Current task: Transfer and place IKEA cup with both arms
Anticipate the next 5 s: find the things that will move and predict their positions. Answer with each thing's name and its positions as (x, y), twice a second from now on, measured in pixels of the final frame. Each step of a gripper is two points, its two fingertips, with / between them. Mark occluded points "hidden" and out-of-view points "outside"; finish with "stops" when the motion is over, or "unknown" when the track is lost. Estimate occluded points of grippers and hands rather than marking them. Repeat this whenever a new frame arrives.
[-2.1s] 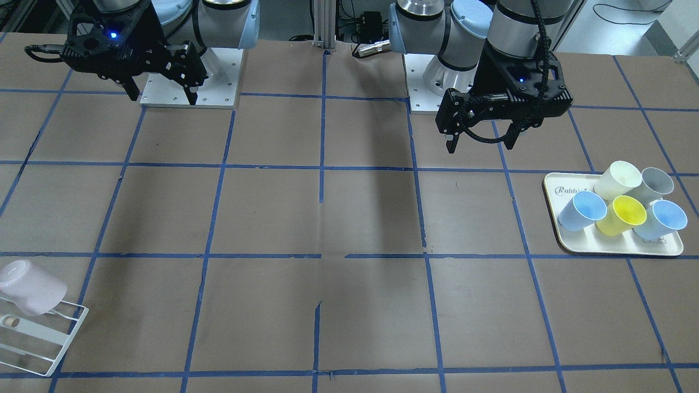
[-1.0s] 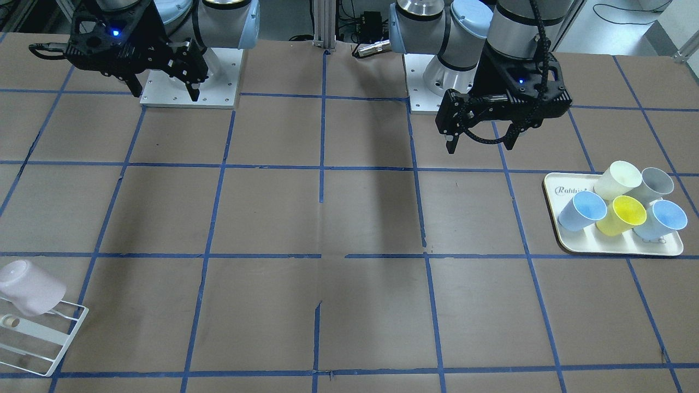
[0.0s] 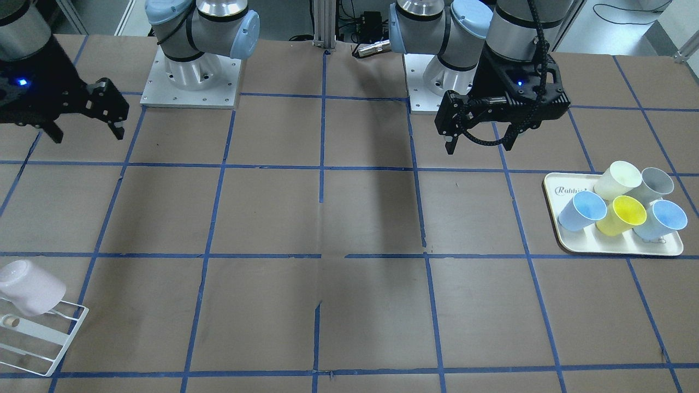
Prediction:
robot's right gripper: (122, 137)/(66, 139) (84, 169)/(24, 181) (53, 201)/outside (43, 225)/outside (43, 246)/outside (47, 253)/outside (53, 262)/outside (57, 266)/(2, 288) (57, 265)/(6, 285) (53, 266)/(9, 284) (50, 268)/(11, 283)

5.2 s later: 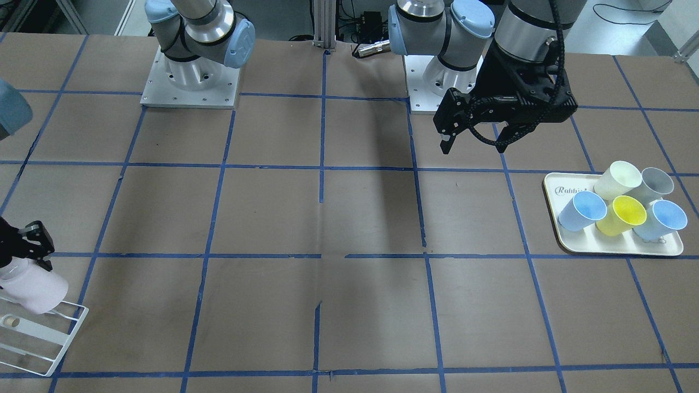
pale pink cup: (33, 286) (23, 266) (13, 246) (30, 221) (106, 185) (182, 148) (233, 133) (265, 131) (282, 123) (288, 122) (294, 121)
robot's left gripper: (496, 150)/(447, 151) (495, 160)/(450, 152) (482, 168)/(444, 148) (440, 165)/(416, 136) (411, 156)/(402, 123) (388, 152)/(386, 119) (363, 146)/(360, 111) (336, 132)/(333, 93) (322, 136)/(315, 96) (307, 126)/(297, 90) (300, 114)/(295, 95)
robot's right gripper: (48, 267)/(9, 283) (37, 257)/outside (22, 234)/outside (35, 204)/outside (128, 166)/(98, 190) (197, 121)/(183, 152) (234, 101)/(230, 134) (261, 106)/(261, 135) (278, 99)/(276, 127) (295, 93)/(294, 121) (297, 94)/(295, 121)

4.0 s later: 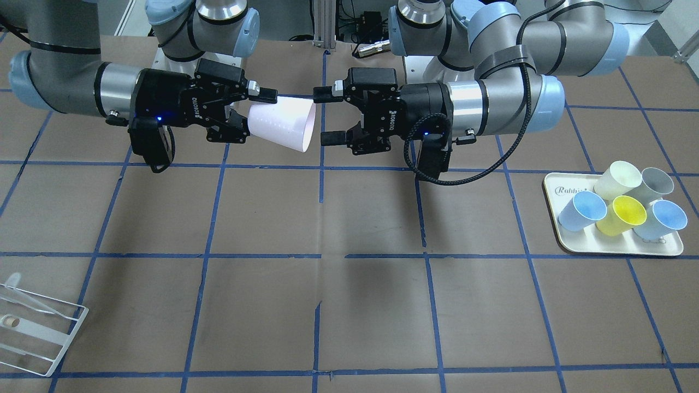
pale pink cup: (283, 122) (289, 122) (295, 121) (300, 120) (313, 125) (326, 129) (383, 141) (468, 158) (552, 173) (607, 180) (607, 178)
robot's left gripper: (320, 136)/(313, 96) (307, 125)/(297, 90) (300, 113)/(295, 96) (298, 103)/(298, 102) (299, 100)/(298, 99) (310, 112)/(309, 111) (359, 137)/(358, 136) (434, 155)/(432, 154) (536, 162)/(534, 161) (603, 181)/(602, 180) (608, 171)/(607, 170)
robot's right gripper: (279, 99)/(278, 126) (296, 93)/(294, 121) (297, 94)/(295, 121) (296, 94)/(294, 121) (288, 88)/(287, 122) (243, 102)/(241, 132) (210, 99)/(199, 120) (195, 97)/(164, 106) (215, 91)/(170, 87) (216, 94)/(168, 86) (208, 112)/(159, 105)

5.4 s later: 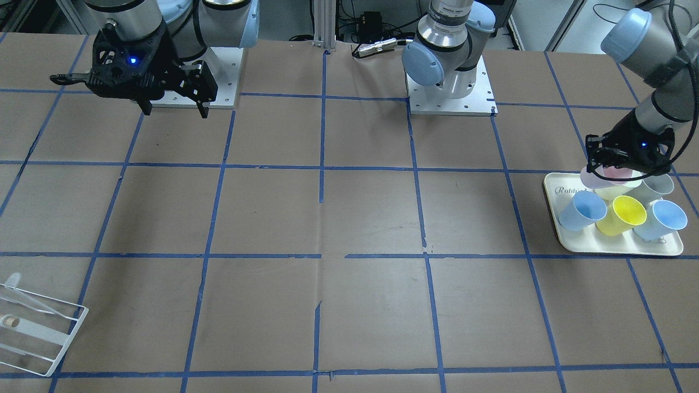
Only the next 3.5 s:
pale pink cup: (606, 176) (594, 177) (583, 178) (579, 176) stops
robot's left gripper: (590, 170)/(588, 170) (572, 171)/(570, 171) (569, 173)/(566, 173) (583, 173)/(559, 167) (594, 165)/(556, 160) (576, 155)/(532, 152) (525, 141)/(475, 141) (475, 131)/(423, 130)

